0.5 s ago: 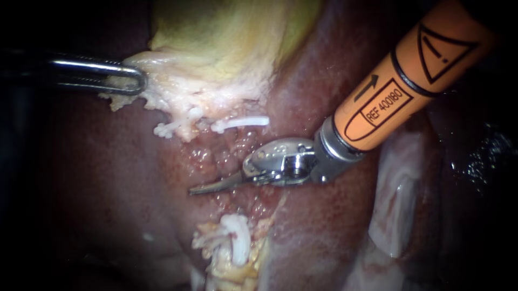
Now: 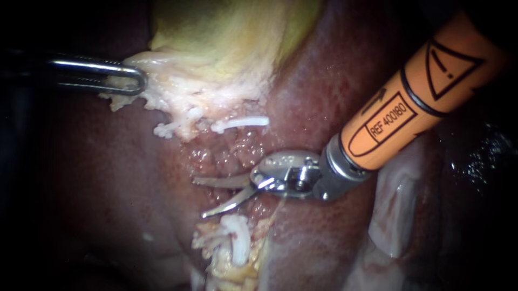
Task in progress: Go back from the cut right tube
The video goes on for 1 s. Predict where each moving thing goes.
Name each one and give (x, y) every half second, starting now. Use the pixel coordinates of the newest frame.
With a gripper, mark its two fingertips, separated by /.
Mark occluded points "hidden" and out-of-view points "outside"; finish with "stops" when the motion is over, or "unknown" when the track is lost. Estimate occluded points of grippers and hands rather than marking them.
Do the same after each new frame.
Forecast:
right gripper: (193, 179)/(202, 216) (248, 184)/(254, 225) (312, 152)/(316, 200)

